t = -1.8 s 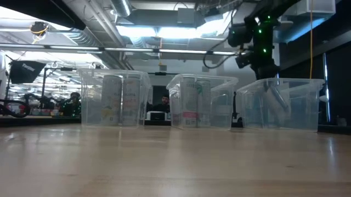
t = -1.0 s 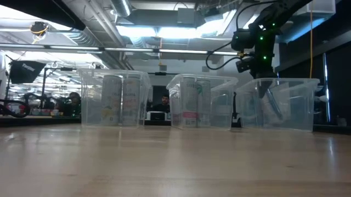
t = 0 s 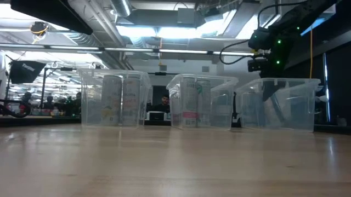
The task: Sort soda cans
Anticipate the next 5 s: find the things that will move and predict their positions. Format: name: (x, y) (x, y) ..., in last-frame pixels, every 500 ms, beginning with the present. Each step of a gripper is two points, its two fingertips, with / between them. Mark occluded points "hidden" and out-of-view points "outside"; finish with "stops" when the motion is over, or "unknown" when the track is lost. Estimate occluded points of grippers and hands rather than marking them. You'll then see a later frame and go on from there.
robot's left gripper: (93, 32)/(87, 31) (94, 33)/(88, 31) (94, 33)/(88, 31) (94, 32)/(89, 31) (95, 31)/(89, 29) (93, 32)/(85, 29) outside outside outside outside outside
robot's right gripper: (263, 99)/(262, 93) (268, 102)/(266, 94) (269, 99)/(266, 91) (275, 100)/(271, 92) (273, 87)/(269, 80) (258, 58)/(249, 52) (251, 62)/(235, 50) (260, 67)/(239, 48) (260, 59)/(241, 39) stops

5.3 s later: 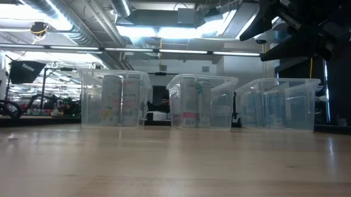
blue and silver soda can: hidden hidden hidden hidden (39, 53) (88, 72) (129, 88) (127, 89) (122, 89) stops
robot's left gripper: outside outside outside outside (50, 32)/(20, 6) (117, 70)/(106, 57) (137, 74)/(125, 57) (134, 62)/(119, 39) (109, 6)/outside (79, 25)/(49, 2) (83, 29)/(64, 14)
robot's right gripper: (260, 59)/(240, 40) (260, 60)/(241, 40) (262, 60)/(241, 41) (296, 45)/(263, 27) (314, 63)/(275, 40) (317, 74)/(276, 48) (322, 74)/(278, 49) (321, 73)/(277, 48) (303, 63)/(260, 38) (247, 21)/(216, 6) (157, 4)/outside

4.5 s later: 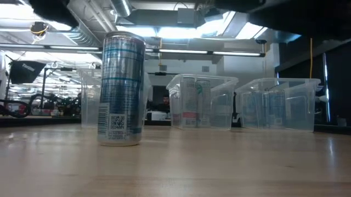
blue and silver soda can: (122, 89) (122, 89) (122, 89) (122, 89) (120, 89) (134, 73) (201, 43) (254, 39) (261, 77) (260, 100) (264, 106)
robot's left gripper: (79, 25)/(49, 2) (83, 29)/(64, 14) (80, 29)/(59, 13) (80, 31)/(60, 15) (80, 31)/(60, 16) (79, 31)/(57, 15) (78, 33)/(56, 18) (78, 33)/(56, 18) (81, 35)/(62, 22) stops
robot's right gripper: (247, 21)/(216, 6) (157, 4)/outside (119, 23)/(121, 29) (112, 44)/(116, 48) (106, 51)/(110, 53) (113, 40)/(113, 39) outside (250, 24)/(248, 19) (243, 67)/(244, 62) (245, 82)/(248, 76) (251, 95)/(255, 88)

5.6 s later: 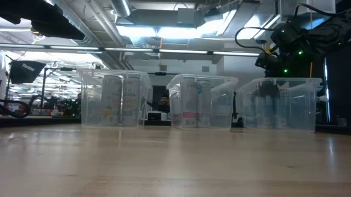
robot's left gripper: (85, 37)/(68, 24) (85, 37)/(68, 24) (85, 36)/(69, 23) (90, 31)/(83, 24) (100, 40)/(99, 40) (98, 51)/(98, 51) (89, 52)/(89, 52) stops
robot's right gripper: (253, 94)/(258, 86) (246, 82)/(249, 75) (238, 61)/(239, 55) (220, 43)/(219, 40) (236, 55)/(236, 53) (258, 58)/(258, 56) (273, 46)/(273, 45) (270, 57)/(270, 56) (276, 64)/(275, 63) (278, 57)/(278, 55) (278, 57)/(278, 56)

